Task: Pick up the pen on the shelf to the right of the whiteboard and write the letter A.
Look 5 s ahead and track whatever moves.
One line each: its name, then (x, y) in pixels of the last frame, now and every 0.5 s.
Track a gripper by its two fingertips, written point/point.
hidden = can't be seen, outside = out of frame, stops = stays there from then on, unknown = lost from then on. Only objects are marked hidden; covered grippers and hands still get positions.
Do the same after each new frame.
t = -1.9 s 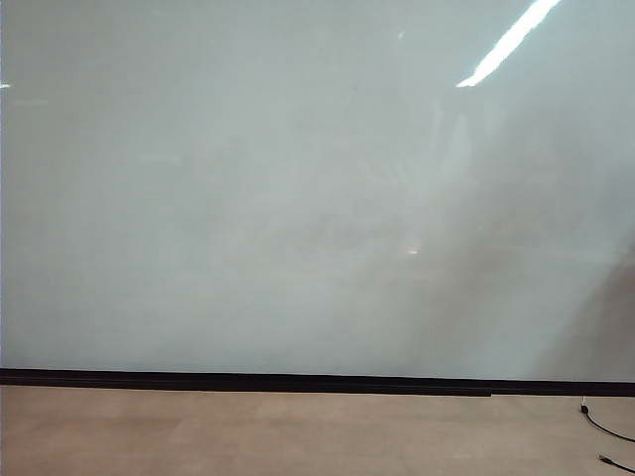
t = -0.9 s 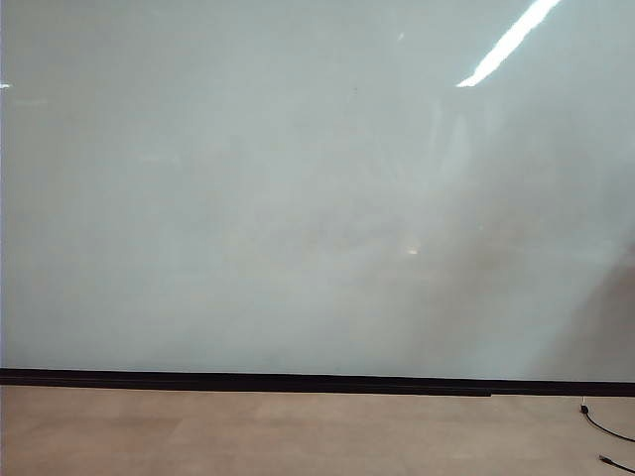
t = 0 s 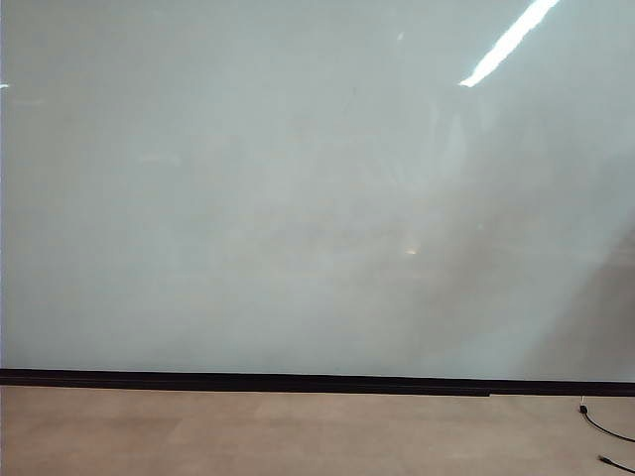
white marker pen with black tip: hidden hidden hidden hidden (401, 130) (348, 149) (342, 156) (347, 150) (359, 120) (380, 77) (391, 70)
robot's right gripper: outside outside outside outside (418, 104)/(424, 104) (339, 132)/(345, 132) (339, 139)/(344, 138) (346, 135)/(351, 134) (359, 99)/(365, 99) (385, 45)/(390, 44) (378, 49)/(384, 48)

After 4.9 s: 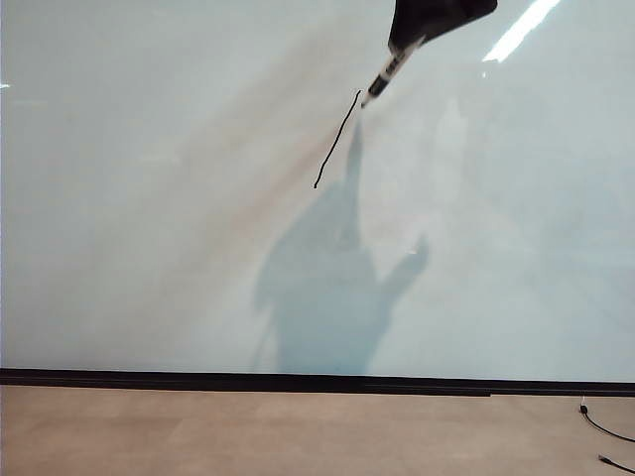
white marker pen with black tip: (393, 67) (377, 87) (384, 90) (365, 64) (383, 64) (394, 74) (398, 81) (394, 78) (392, 84) (401, 100) (413, 122)
robot's right gripper: (387, 44)/(392, 43) (377, 65)/(384, 65) (385, 72)/(391, 75) (377, 51)/(382, 55) (391, 49)/(395, 54) (409, 66)/(414, 71) (408, 64)/(413, 69) (400, 65)/(405, 70) (401, 74)/(406, 78) (411, 88)/(416, 93) (425, 113)/(430, 117)

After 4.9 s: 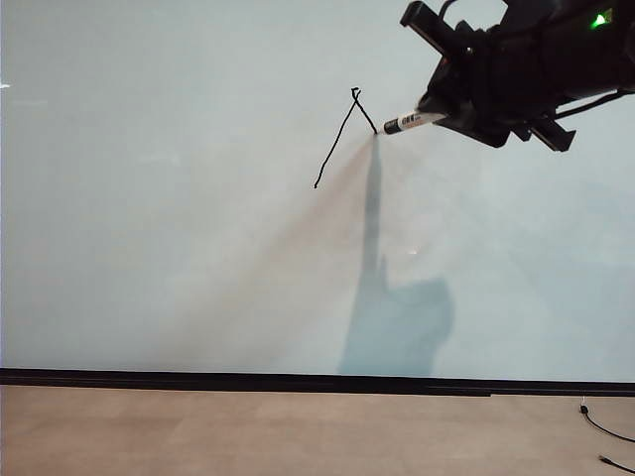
white marker pen with black tip: (412, 120) (420, 134) (428, 147) (436, 161) (437, 160) (408, 103) (375, 94) (363, 123) (374, 121) (391, 119) (409, 120)
robot's right gripper: (423, 109)/(428, 113) (428, 126)/(433, 130) (442, 146)/(448, 150) (448, 148)/(453, 151) (450, 155)/(455, 158) (413, 49)/(419, 53) (382, 68)/(388, 69) (363, 106)/(369, 107) (376, 103)/(382, 103) (401, 99)/(407, 99) (416, 99)/(422, 99)

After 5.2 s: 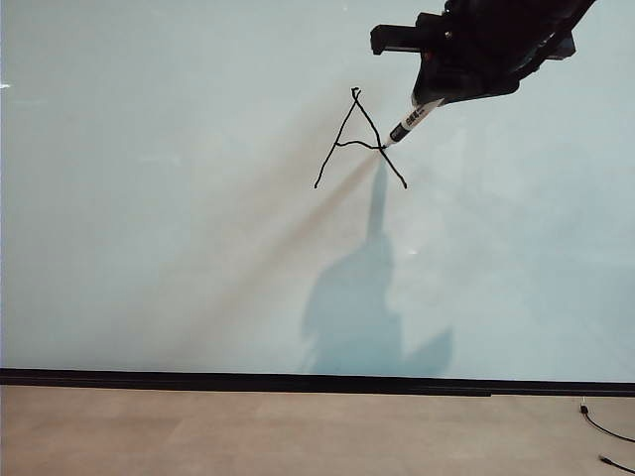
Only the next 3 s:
white marker pen with black tip: (414, 119) (470, 49) (621, 51) (616, 118) (626, 170) hidden hidden
robot's right gripper: (418, 97)/(424, 98) (479, 7)/(487, 8) outside (618, 132)/(625, 134) outside outside outside

